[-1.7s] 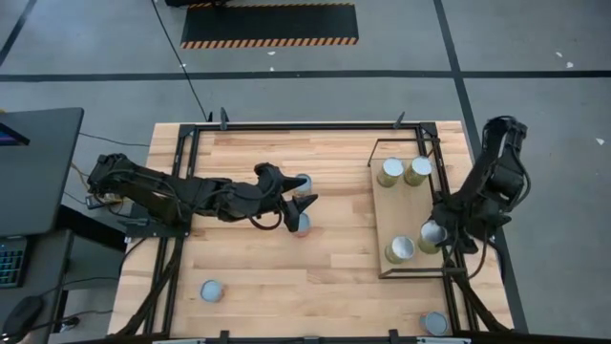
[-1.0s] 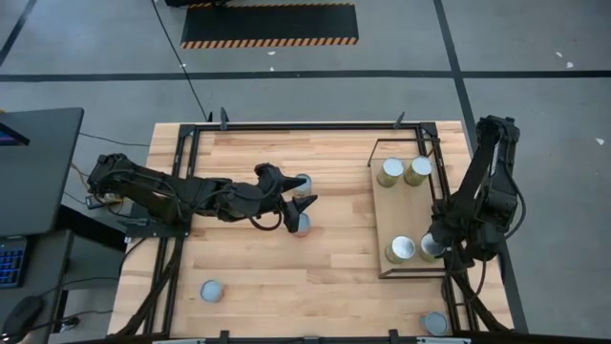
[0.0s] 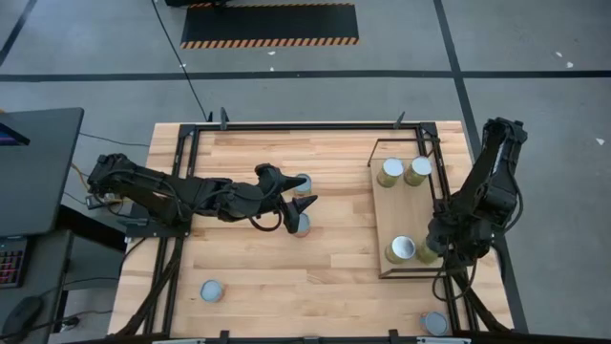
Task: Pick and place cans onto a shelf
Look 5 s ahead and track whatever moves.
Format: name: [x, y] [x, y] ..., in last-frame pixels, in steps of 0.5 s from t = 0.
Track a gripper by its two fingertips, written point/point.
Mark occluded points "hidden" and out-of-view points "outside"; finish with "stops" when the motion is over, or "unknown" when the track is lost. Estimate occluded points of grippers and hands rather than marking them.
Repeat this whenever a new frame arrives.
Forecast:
orange-red can: [300, 225] [300, 225] [300, 225] [300, 225] [300, 225] [300, 225] [300, 225] [301, 226] [302, 227] [312, 226] [359, 220]
robot's left gripper: [307, 180]/[317, 196] [307, 180]/[317, 196] [307, 181]/[317, 197] [303, 179]/[314, 195] [261, 202]/[268, 217] [249, 228]/[254, 240] [251, 231]/[255, 242] [252, 225]/[257, 236] [254, 215]/[259, 226] [257, 211]/[262, 222] [257, 207]/[263, 218]
robot's right gripper: [440, 257]/[432, 234] [440, 260]/[431, 235] [446, 254]/[438, 229] [408, 240]/[403, 213] [334, 237]/[331, 210] [300, 238]/[299, 212] [296, 235]/[295, 211] [298, 237]/[297, 213] [301, 237]/[299, 214] [302, 240]/[299, 220] [350, 241]/[336, 226]

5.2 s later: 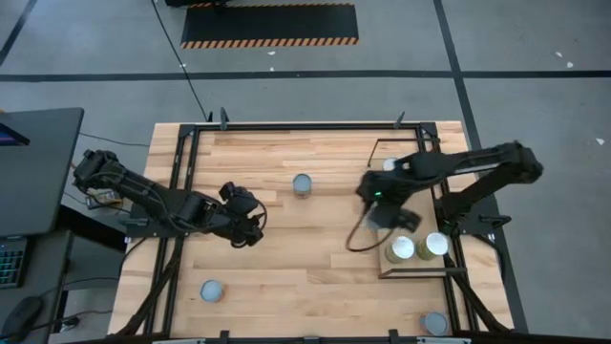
orange-red can: [378, 218] [390, 215] [391, 212] [391, 211] [392, 211] [399, 209] [413, 203] [417, 199] stops
robot's left gripper: [259, 203]/[266, 213] [271, 195]/[279, 204] [274, 195]/[281, 203] [274, 195]/[281, 203] [276, 199]/[282, 209] [276, 193]/[282, 204] stops
robot's right gripper: [385, 228]/[367, 215] [399, 224]/[382, 213] [401, 220]/[383, 208] [402, 216]/[385, 199] [397, 209]/[395, 205] [396, 210]/[396, 210] [416, 199]/[416, 198] [413, 184]/[413, 184] [418, 164]/[418, 164] [421, 163]/[422, 163] [423, 161]/[423, 160]

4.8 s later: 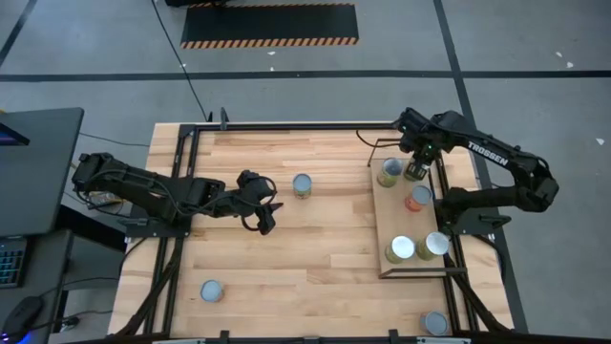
robot's right gripper: [421, 159]/[421, 159] [421, 154]/[421, 154] [392, 165]/[392, 165] [390, 165]/[390, 165] [391, 162]/[391, 162] [404, 205]/[404, 205] [402, 246]/[402, 246] [397, 250]/[397, 250] [404, 250]/[404, 250] [414, 239]/[414, 239] [400, 262]/[400, 262]

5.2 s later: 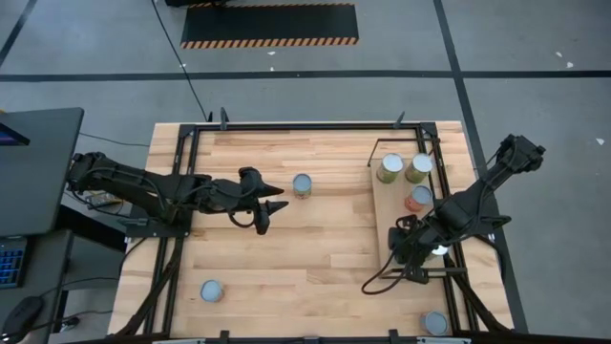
robot's left gripper: [284, 192]/[288, 202] [284, 192]/[288, 202] [284, 192]/[288, 202] [284, 192]/[288, 202] [284, 192]/[289, 202] [284, 192]/[289, 202] [275, 186]/[279, 197] [257, 187]/[261, 198] [252, 190]/[256, 200] [253, 189]/[258, 198] [260, 190]/[264, 200]
robot's right gripper: [401, 262]/[401, 262] [406, 253]/[406, 253] [409, 251]/[409, 251] [436, 236]/[436, 236] [440, 249]/[440, 249] [441, 253]/[441, 253] [380, 227]/[380, 227] [302, 192]/[303, 182] [295, 191]/[299, 168] [297, 192]/[303, 171] [294, 194]/[299, 178]

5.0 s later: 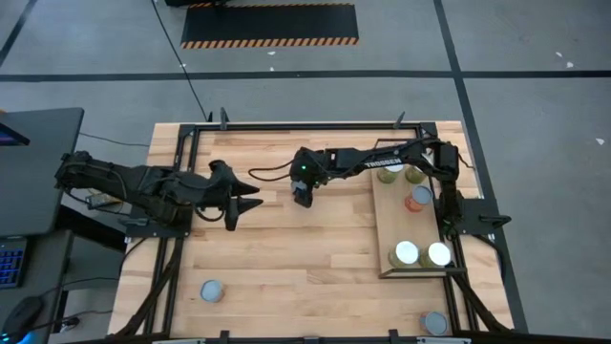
patterned orange can: [301, 186] [340, 187] [380, 187] [388, 194] [393, 198] stops
robot's left gripper: [260, 190]/[264, 200] [263, 201]/[264, 213] [265, 197]/[264, 211] [266, 192]/[265, 205] [266, 189]/[266, 202] [266, 189]/[266, 202] [264, 196]/[264, 210] [272, 213]/[271, 228] [275, 215]/[275, 229] [273, 235]/[274, 246] [283, 240]/[286, 250]
robot's right gripper: [294, 194]/[299, 178] [310, 205]/[312, 188] [372, 190]/[380, 173] [386, 201]/[395, 185] [385, 204]/[395, 188] [386, 200]/[395, 183] [383, 200]/[391, 181] [377, 241]/[378, 236] [371, 291]/[370, 291] [395, 273]/[395, 273] [408, 203]/[409, 203]

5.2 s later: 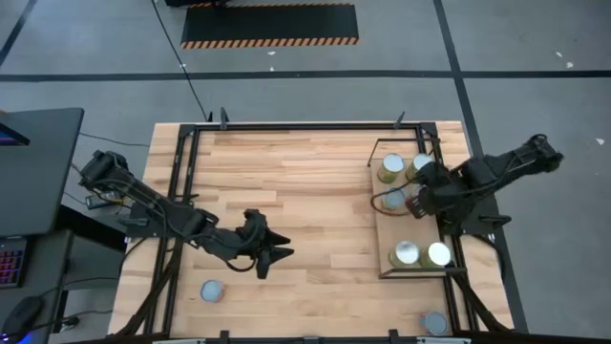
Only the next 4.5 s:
robot's left gripper: [290, 242]/[294, 251] [301, 230]/[304, 238] [301, 232]/[305, 241] [302, 234]/[305, 243] [302, 239]/[304, 248] [302, 238]/[304, 248] [302, 236]/[305, 245] [303, 235]/[305, 245] [304, 238]/[305, 248] [303, 245]/[303, 256]
robot's right gripper: [419, 197]/[419, 197] [420, 195]/[420, 195] [421, 196]/[421, 196] [427, 196]/[427, 196] [426, 197]/[426, 197] [420, 192]/[420, 192] [396, 197]/[396, 197] [396, 197]/[396, 196] [394, 194]/[394, 194] [391, 233]/[391, 233]

